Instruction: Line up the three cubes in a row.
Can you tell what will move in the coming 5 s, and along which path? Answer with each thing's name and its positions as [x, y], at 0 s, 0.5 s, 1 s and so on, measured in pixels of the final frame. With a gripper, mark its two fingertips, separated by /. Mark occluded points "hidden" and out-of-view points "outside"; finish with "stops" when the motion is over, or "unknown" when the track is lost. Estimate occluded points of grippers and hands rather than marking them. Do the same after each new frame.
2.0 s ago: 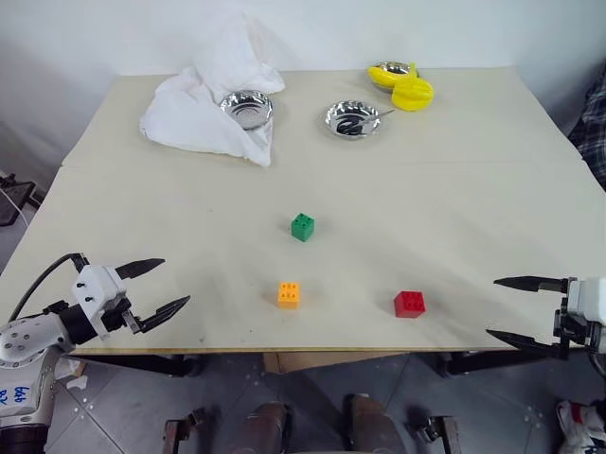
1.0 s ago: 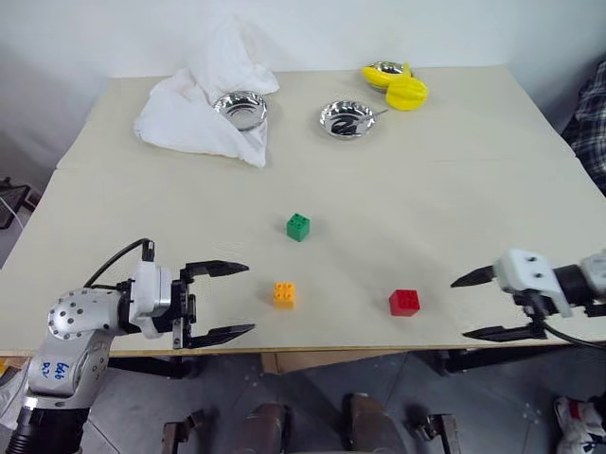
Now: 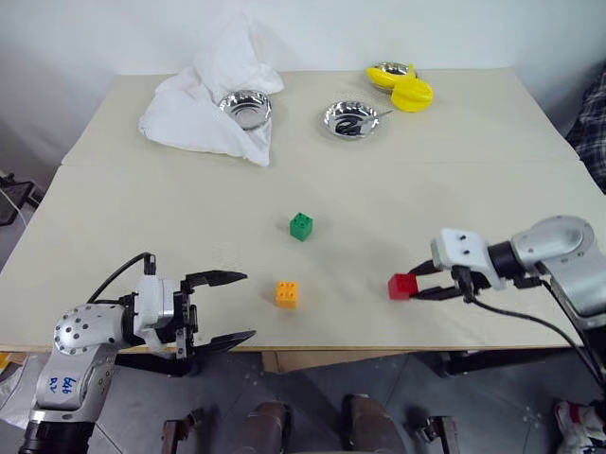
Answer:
red cube: [402, 287] [394, 259] [397, 253] [401, 252] [398, 250] [399, 251] [403, 252] stops
green cube: [301, 226] [298, 226] [298, 226] [298, 226] [295, 227] [295, 227] [300, 226] [301, 226] [300, 226] [328, 229] [347, 251]
left gripper: [248, 275]/[257, 331] [250, 274]/[259, 329] [251, 273]/[260, 328] [251, 272]/[260, 327] [204, 274]/[221, 318] [163, 277]/[188, 310] [210, 220]/[238, 251] [272, 219]/[299, 236] [294, 218]/[317, 235] [327, 220]/[336, 242] [348, 242]/[352, 263]
right gripper: [407, 273]/[409, 296] [397, 247]/[401, 268] [400, 241]/[402, 261] [405, 239]/[408, 260] [438, 227]/[438, 264] [464, 233]/[462, 279] [459, 248]/[458, 295] [446, 235]/[438, 284] [452, 241]/[439, 290] [482, 248]/[467, 293] [494, 257]/[479, 305]

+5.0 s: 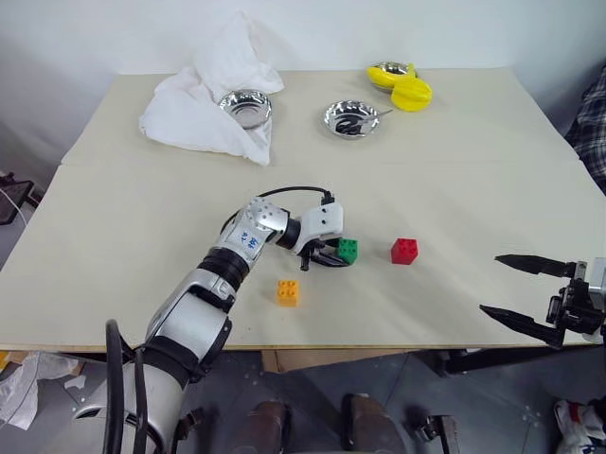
orange cube: [288, 292] [289, 292] [285, 293] [279, 294] [286, 292] [285, 293] [284, 293] [272, 286] [259, 246] [280, 244] [287, 245]
left gripper: [348, 242]/[352, 263] [351, 237]/[354, 264] [329, 224]/[331, 263] [215, 225]/[228, 267] [148, 299]/[181, 330] [248, 288]/[281, 315] [277, 277]/[309, 291] [272, 275]/[291, 287] [273, 240]/[277, 258] [294, 239]/[296, 256] [301, 240]/[302, 260]
right gripper: [494, 257]/[479, 305] [489, 252]/[472, 299] [480, 245]/[464, 292] [449, 239]/[441, 286] [420, 244]/[422, 295] [431, 251]/[435, 301] [437, 259]/[442, 310] [444, 256]/[447, 308] [461, 266]/[462, 319] [463, 273]/[463, 326] [462, 273]/[461, 326]

